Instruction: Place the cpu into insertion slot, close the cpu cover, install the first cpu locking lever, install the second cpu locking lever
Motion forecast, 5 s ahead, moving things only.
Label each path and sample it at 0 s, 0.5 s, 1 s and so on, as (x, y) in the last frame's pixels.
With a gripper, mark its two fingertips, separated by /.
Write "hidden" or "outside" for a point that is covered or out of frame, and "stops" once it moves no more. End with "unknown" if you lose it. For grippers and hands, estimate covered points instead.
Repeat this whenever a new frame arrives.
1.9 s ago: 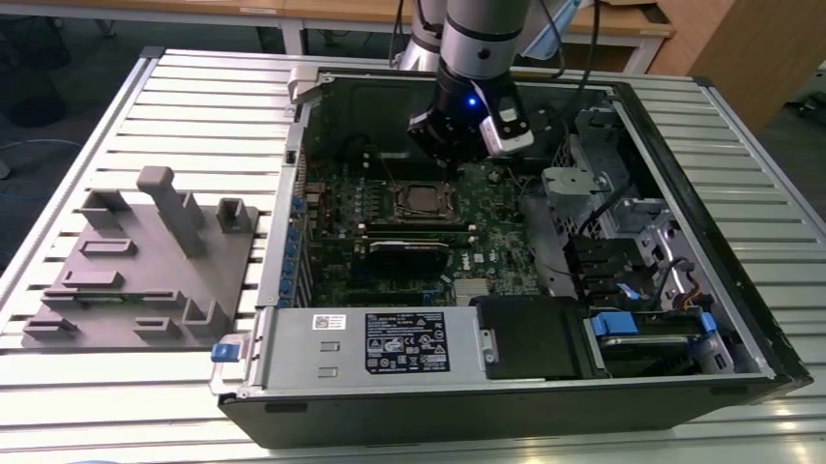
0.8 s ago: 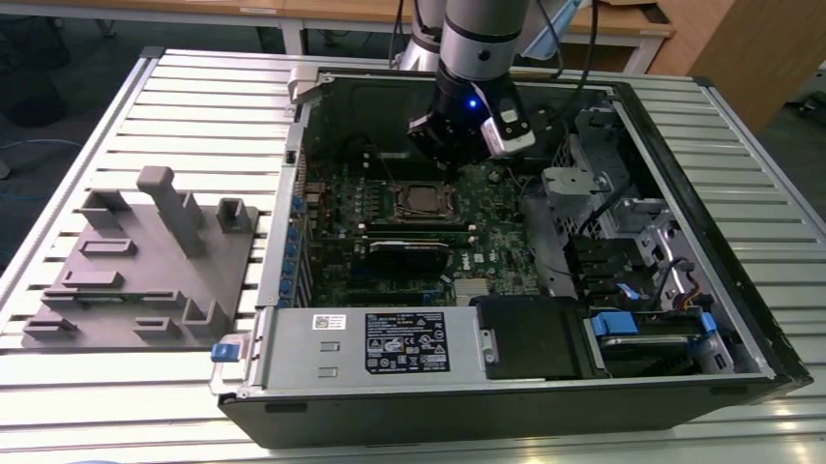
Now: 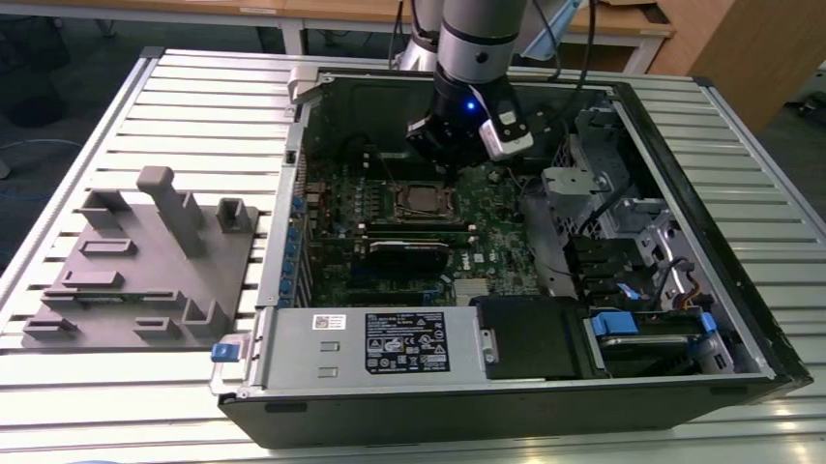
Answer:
gripper: (448, 186)/(447, 186) (445, 187)/(445, 187) (444, 189)/(444, 189) (444, 189)/(443, 189) (444, 189)/(443, 189) (442, 190)/(442, 190) (439, 191)/(439, 191) (437, 192)/(437, 192) stops

